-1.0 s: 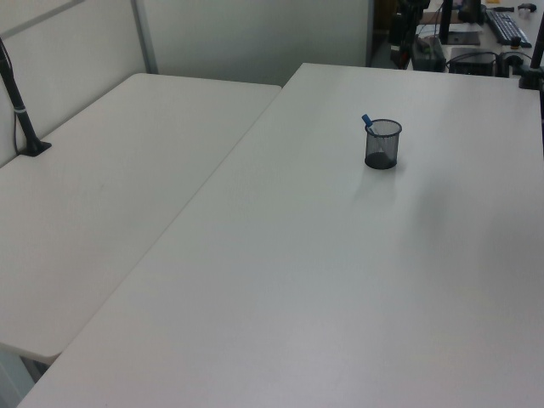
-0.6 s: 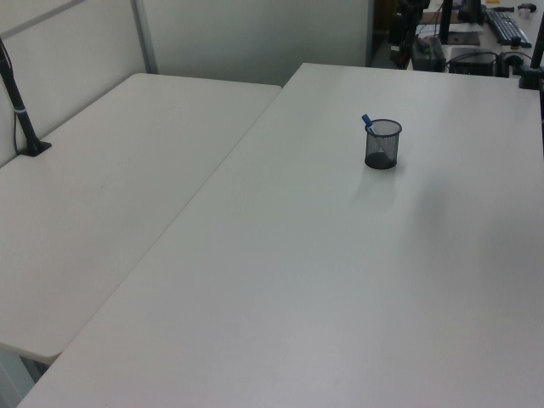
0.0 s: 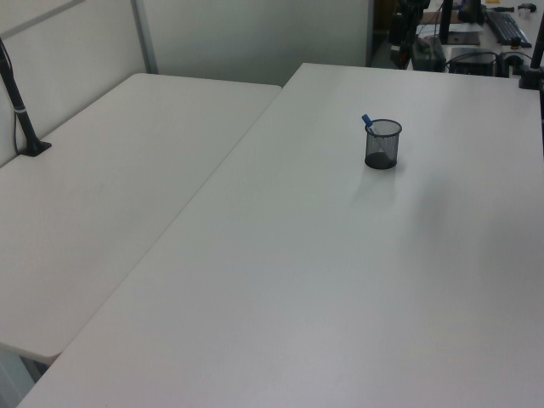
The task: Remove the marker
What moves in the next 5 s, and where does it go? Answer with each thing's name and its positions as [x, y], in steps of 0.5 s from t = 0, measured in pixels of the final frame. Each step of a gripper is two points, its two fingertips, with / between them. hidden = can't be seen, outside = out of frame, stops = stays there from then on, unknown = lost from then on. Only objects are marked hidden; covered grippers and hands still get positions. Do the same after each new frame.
blue and white marker: [377, 139] [377, 139] [377, 139] [377, 139] [378, 139] [384, 124] [396, 91] [398, 111] [388, 161] [368, 196] [355, 210]
gripper: [409, 43]/[396, 60] [412, 54]/[405, 72] [391, 84]/[383, 103] [376, 107]/[367, 126] [371, 117]/[365, 128] [368, 119]/[366, 123] [378, 78]/[376, 81] [389, 79]/[387, 82] [372, 147]/[370, 150] [350, 182]/[347, 185] [333, 198]/[330, 201]

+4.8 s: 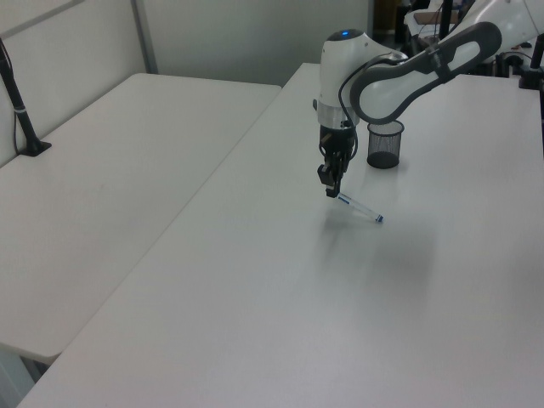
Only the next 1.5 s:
gripper: [335, 193]/[332, 196] [336, 199]/[327, 210] [348, 161]/[332, 178] [398, 76]/[378, 91]

